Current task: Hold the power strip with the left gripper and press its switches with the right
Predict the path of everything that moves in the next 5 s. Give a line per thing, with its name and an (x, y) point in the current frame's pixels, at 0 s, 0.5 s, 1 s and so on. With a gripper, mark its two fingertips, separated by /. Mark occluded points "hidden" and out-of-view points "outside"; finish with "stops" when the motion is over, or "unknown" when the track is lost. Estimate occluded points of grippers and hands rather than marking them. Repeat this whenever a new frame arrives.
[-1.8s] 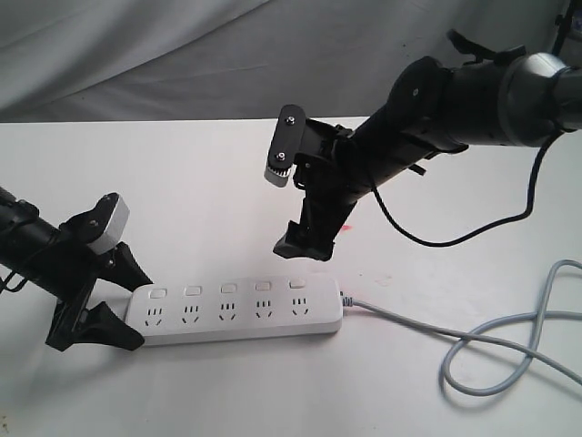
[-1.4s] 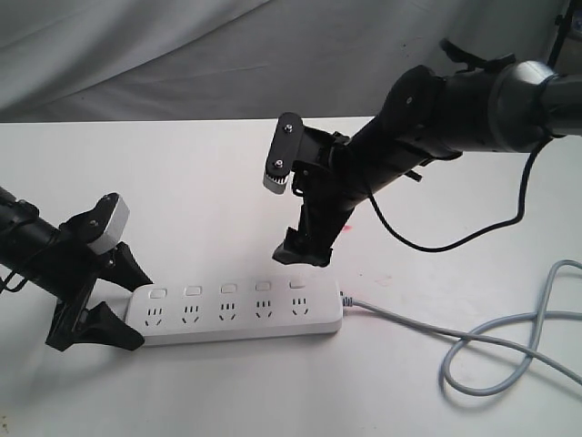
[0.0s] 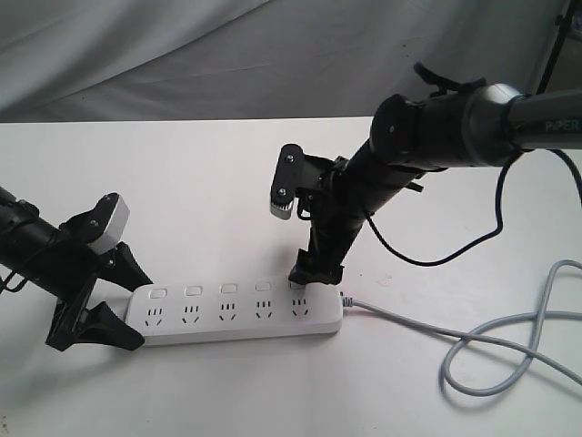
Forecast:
robot's right gripper: (296, 290)/(309, 225) (286, 255)/(304, 187) (277, 186)/(311, 115) (275, 177)/(315, 110) (353, 110)/(361, 103) (367, 108)/(367, 108) (367, 108)/(367, 108) (368, 105)/(368, 105) outside outside outside

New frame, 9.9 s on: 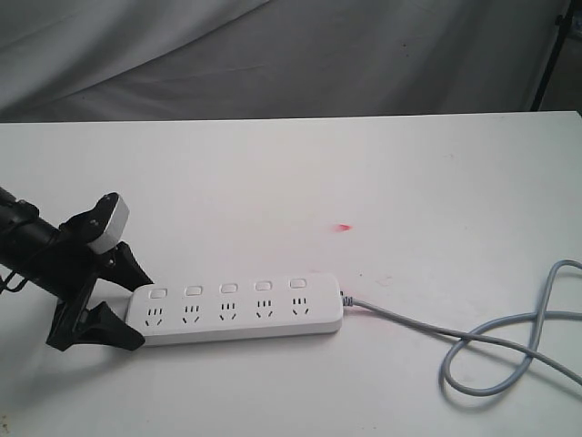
robot's left gripper: (161, 300)/(149, 349) (165, 286)/(147, 353) (135, 230)/(135, 238) (134, 200)/(134, 200) (135, 199)/(135, 199) (81, 117)/(81, 118) outside outside outside outside outside

